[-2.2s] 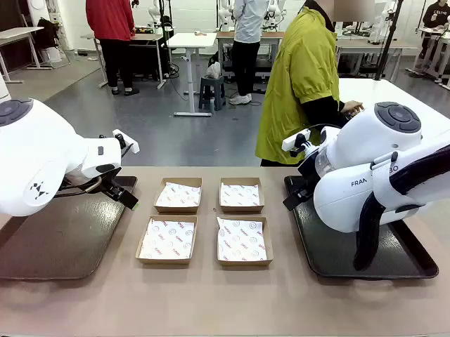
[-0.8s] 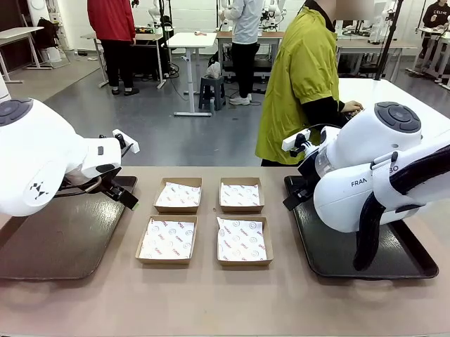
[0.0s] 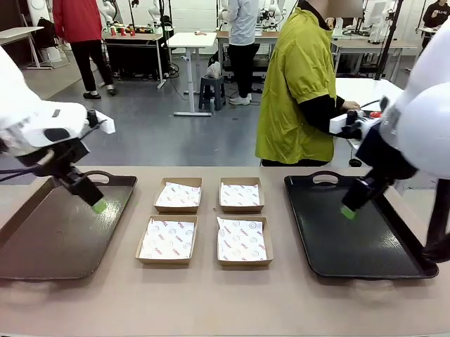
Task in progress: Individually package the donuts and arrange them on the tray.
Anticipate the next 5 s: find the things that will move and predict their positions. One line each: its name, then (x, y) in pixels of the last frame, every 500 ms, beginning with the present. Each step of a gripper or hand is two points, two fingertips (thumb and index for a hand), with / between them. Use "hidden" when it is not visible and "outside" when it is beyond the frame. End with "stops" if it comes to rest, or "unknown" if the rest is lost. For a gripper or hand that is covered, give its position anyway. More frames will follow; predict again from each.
yellow frosted donut: hidden (378, 117) (362, 119) (326, 123) (274, 125) (219, 123) (194, 126) (191, 134) (186, 138) (180, 140) (175, 141)
red frosted donut: (379, 117) (377, 111) (369, 111) (346, 118) (302, 124) (249, 126) (224, 133) (226, 139) (224, 142) (220, 142) (215, 143)
purple donut with white sprinkles: hidden (349, 112) (337, 113) (308, 114) (265, 115) (223, 113) (208, 117) (202, 121) (195, 124) (188, 125) (181, 127)
chocolate donut with sprinkles: hidden (352, 107) (346, 106) (326, 111) (289, 116) (252, 116) (236, 123) (234, 126) (230, 128) (223, 129) (217, 130)
small black serving tray: (366, 124) (365, 117) (356, 117) (329, 121) (285, 125) (235, 125) (214, 131) (211, 136) (207, 139) (201, 140) (195, 142)
hand on the left: (354, 124)/(359, 128) (356, 120)/(359, 127) (339, 120)/(337, 126) (301, 121)/(295, 127) (248, 121)/(240, 125) (198, 116)/(193, 120) (180, 118)/(174, 119) (169, 124)/(163, 128) (161, 128)/(154, 132) (154, 129)/(147, 134) (147, 131)/(139, 136)
hand on the right: (354, 110)/(360, 107) (353, 102)/(359, 102) (356, 103)/(363, 103) (344, 111)/(353, 111) (311, 119)/(320, 120) (271, 125)/(280, 128) (254, 132)/(262, 136) (257, 133)/(266, 138) (255, 135)/(264, 139) (249, 136)/(258, 140) (243, 137)/(252, 140)
robot's left gripper: (104, 209)/(82, 192) (88, 207)/(65, 190) (96, 195)/(73, 191) (40, 127)/(39, 161) outside/(2, 185) outside outside stops
robot's right gripper: (372, 196)/(345, 213) (391, 201)/(363, 219) (388, 206)/(360, 212) (419, 198)/(416, 171) outside outside stops

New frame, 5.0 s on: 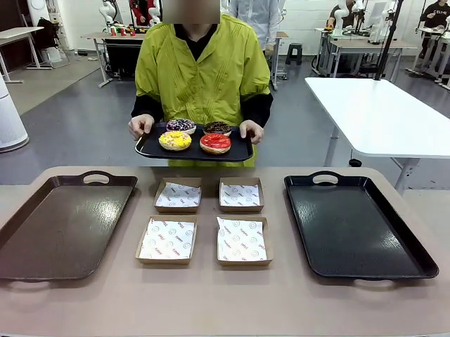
yellow frosted donut: (175, 141) (188, 134) (197, 130) (201, 129) (203, 129) stops
red frosted donut: (215, 143) (226, 136) (234, 132) (237, 131) stops
purple donut with white sprinkles: (181, 127) (193, 121) (202, 118) (205, 117) stops
chocolate donut with sprinkles: (217, 130) (228, 123) (235, 120) (238, 119) stops
small black serving tray: (195, 142) (208, 135) (216, 131) (220, 130) stops
hand on the left: (147, 131)/(139, 136) (160, 126)/(154, 131) (170, 124)/(164, 128) (174, 123)/(168, 126) stops
hand on the right: (243, 137)/(252, 140) (254, 130)/(263, 133) (260, 126)/(269, 130) stops
robot's left gripper: outside outside outside outside outside (6, 155)/outside (79, 162)/(47, 186) (134, 197)/(97, 207) (155, 222)/(120, 225) (164, 225)/(131, 226) (162, 225)/(128, 226)

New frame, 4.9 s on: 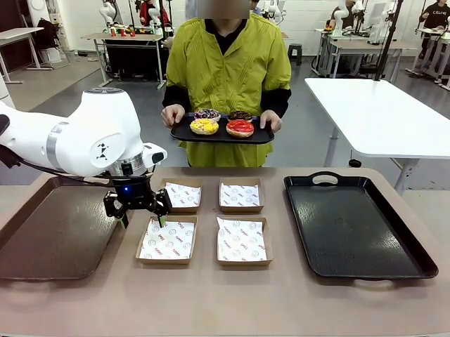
paper-lined cardboard box: (167, 239) (167, 239) (167, 239) (167, 240) (166, 237) (162, 220) (160, 171) (168, 155) stops
yellow frosted donut: (204, 126) (203, 127) (203, 127) (204, 128) (204, 128) (205, 126) (206, 127) (206, 128) (202, 125) (194, 119) (176, 151)
hand on the left: (177, 121)/(172, 126) (177, 121)/(171, 126) (176, 122)/(171, 126) (177, 122)/(171, 126) (177, 122)/(172, 126) (178, 121)/(172, 126) (180, 120)/(174, 125) (203, 112)/(193, 119) (214, 116)/(205, 125) (205, 112)/(191, 123) (193, 146)/(186, 159)
hand on the right: (262, 127)/(272, 129) (262, 128)/(272, 129) (262, 128)/(272, 129) (264, 128)/(272, 130) (269, 126)/(274, 130) (269, 125)/(274, 129) (271, 126)/(276, 130) stops
robot's left gripper: (162, 225)/(128, 226) (161, 229)/(127, 228) (152, 236)/(143, 235) (152, 238)/(143, 238) (149, 236)/(148, 236) (142, 216)/(142, 216) (137, 164)/(137, 164) (147, 150)/(146, 150) stops

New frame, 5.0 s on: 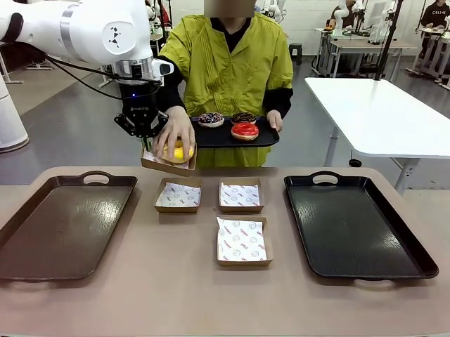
paper-lined cardboard box: (169, 156) (169, 157) (169, 155) (155, 154) (106, 176) (78, 192) (66, 201) (67, 201) (64, 205) (53, 218) (54, 227)
yellow frosted donut: (176, 151) (175, 156) (175, 154) (164, 153) (117, 176) (90, 192) (78, 201) (79, 201) (76, 205) (66, 217) (66, 227)
red frosted donut: (245, 131) (248, 131) (249, 131) (237, 133) (236, 132) (237, 130) (239, 128) (239, 127) (241, 128) stops
purple donut with white sprinkles: (211, 120) (215, 120) (214, 119) (202, 121) (200, 121) (202, 120) (205, 118) (205, 117) (206, 117) stops
chocolate donut with sprinkles: (243, 119) (247, 120) (247, 120) (235, 121) (233, 121) (235, 120) (238, 118) (238, 117) (239, 117) stops
small black serving tray: (227, 132) (231, 131) (231, 131) (220, 133) (217, 133) (219, 131) (221, 128) (222, 128) (223, 128) stops
hand on the left: (193, 146)/(186, 159) (191, 133)/(183, 140) (175, 123)/(173, 135) (173, 127)/(167, 130) (170, 127)/(165, 131) (172, 125)/(167, 130) (175, 122)/(170, 128) (175, 121)/(170, 126) (176, 121)/(172, 127) stops
hand on the right: (273, 127)/(278, 131) (278, 127)/(283, 131) (278, 128)/(283, 132) (265, 128)/(271, 133) (264, 128)/(269, 132) (265, 127)/(270, 131) (268, 125)/(273, 129) (268, 124)/(273, 129) (269, 125)/(275, 129) stops
robot's left gripper: (148, 149)/(148, 149) (148, 149)/(147, 149) (148, 149)/(147, 149) (136, 142)/(135, 142) (81, 170)/(81, 170) (51, 185)/(51, 185) (45, 192)/(45, 192) (46, 192)/(46, 192) (44, 196)/(44, 196) (31, 210)/(30, 210) (33, 221)/(33, 221)
robot's right gripper: outside outside outside (447, 188)/(447, 157) (378, 169)/(358, 147) (334, 194)/(306, 183) (324, 206)/(296, 197) (325, 205)/(296, 196) (321, 210)/(290, 203) (297, 231)/(261, 229) (285, 235)/(250, 233)

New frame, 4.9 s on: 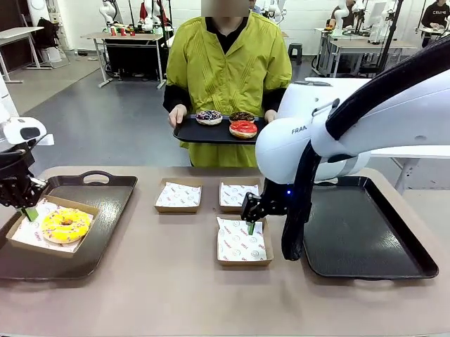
paper-lined cardboard box: (53, 226) (57, 233) (67, 230) (71, 230) (72, 232) stops
paper-lined cardboard box: (244, 241) (244, 241) (244, 241) (244, 241) (244, 241) (245, 242) (245, 243) (248, 226) (269, 161) (259, 151) (253, 150)
yellow frosted donut: (65, 225) (70, 232) (78, 229) (82, 229) stops
hand on the left: (179, 122)/(174, 128) (179, 122)/(175, 128) (180, 122)/(176, 128) (181, 122)/(176, 128) (180, 122)/(175, 128) (179, 123)/(175, 127) (178, 123)/(174, 127) (177, 122)/(173, 126) (172, 117)/(169, 128) (212, 105)/(208, 111) (250, 125)/(243, 132)
robot's left gripper: (32, 219)/(32, 219) (37, 225)/(37, 225) (47, 222)/(47, 222) (52, 224)/(51, 224) (66, 222)/(38, 223) (65, 219)/(38, 220) (69, 216)/(33, 217) (67, 192)/(36, 201) (21, 148)/(5, 174) outside outside
robot's right gripper: (286, 234)/(251, 232) (286, 239)/(252, 238) (284, 238)/(250, 237) (284, 239)/(251, 239) (279, 242)/(256, 242) (271, 244)/(265, 244) (269, 244)/(268, 244) (275, 221)/(275, 221) (296, 161)/(295, 161) (283, 147)/(283, 147) (275, 148)/(275, 148)

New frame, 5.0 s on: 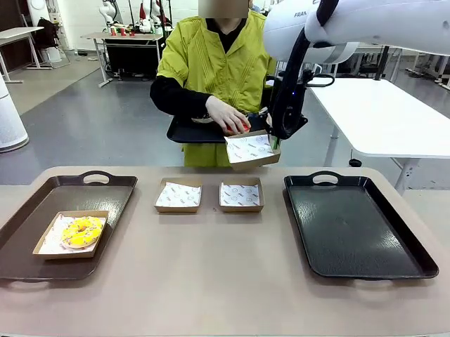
paper-lined cardboard box: (253, 150) (253, 150) (253, 150) (253, 151) (253, 152) (253, 152) (265, 158) (295, 173) (325, 189) (335, 203) (334, 207)
red frosted donut: (237, 127) (232, 110) (239, 124) (250, 145) (250, 151) (250, 151) (262, 157) (290, 174) (318, 190) (329, 204) (328, 208)
purple donut with white sprinkles: (204, 116) (205, 116) (206, 118) (206, 119) (202, 120) (195, 121) (191, 121) (195, 121) (199, 121) (206, 120) (210, 119)
chocolate donut with sprinkles: (238, 117) (238, 117) (238, 118) (240, 119) (236, 119) (228, 120) (225, 121) (229, 121) (233, 121) (240, 120) (243, 119)
small black serving tray: (220, 128) (221, 128) (223, 129) (224, 130) (220, 131) (211, 132) (208, 132) (212, 132) (216, 131) (223, 131) (226, 131)
hand on the left: (250, 125)/(243, 132) (244, 107)/(237, 114) (251, 120)/(243, 129) (260, 142)/(251, 152) (224, 123)/(217, 131) (173, 126)/(168, 130) (161, 126)/(156, 130) (166, 126)/(161, 130) (170, 126)/(165, 129) (176, 125)/(172, 129) (180, 124)/(176, 128)
hand on the right: (269, 124)/(273, 128) (269, 124)/(273, 128) (269, 124)/(274, 129) (269, 124)/(274, 130) (266, 125)/(271, 130) (259, 126)/(264, 130) (256, 126)/(261, 131) (260, 127)/(265, 131) (265, 127)/(270, 131) (270, 126)/(275, 131) (274, 126)/(279, 131)
robot's left gripper: outside outside outside outside outside outside outside (6, 130)/outside (73, 112)/(40, 136) (117, 131)/(82, 143) (138, 150)/(105, 156)
robot's right gripper: (275, 148)/(275, 148) (275, 148)/(275, 148) (275, 148)/(275, 148) (275, 148)/(275, 148) (275, 148)/(275, 148) (275, 148)/(275, 148) (276, 148)/(275, 148) (323, 144)/(323, 144) (361, 180)/(361, 180) (359, 202)/(359, 202) (358, 204)/(358, 204)

